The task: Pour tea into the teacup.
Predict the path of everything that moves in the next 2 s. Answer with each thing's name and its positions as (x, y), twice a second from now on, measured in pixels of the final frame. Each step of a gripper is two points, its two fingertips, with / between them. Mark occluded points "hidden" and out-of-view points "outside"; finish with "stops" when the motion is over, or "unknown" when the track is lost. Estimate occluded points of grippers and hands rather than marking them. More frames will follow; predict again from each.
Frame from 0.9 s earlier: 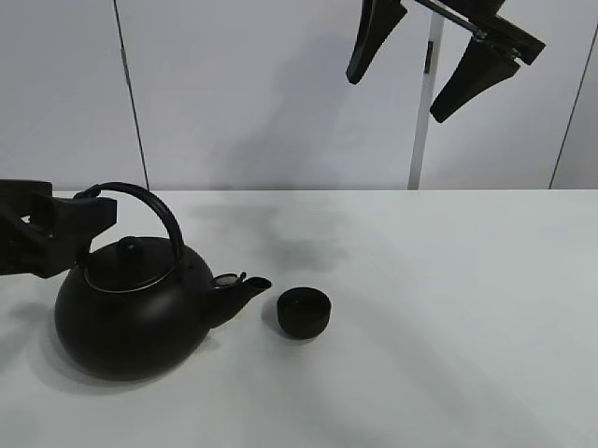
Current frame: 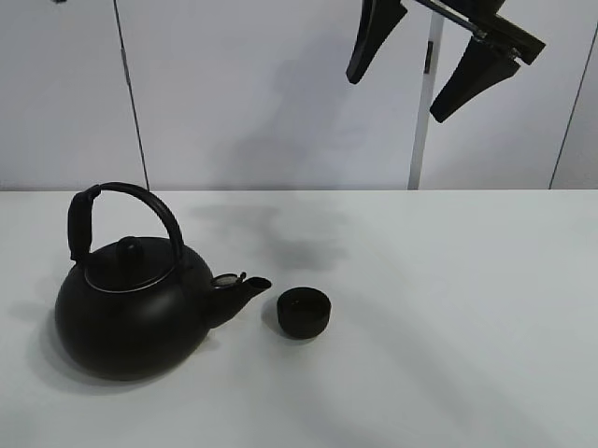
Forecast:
left gripper: (0, 34)/(60, 2) (7, 53)/(89, 21) (13, 72)/(118, 41) (32, 94)/(142, 53) (57, 103)/(163, 52)

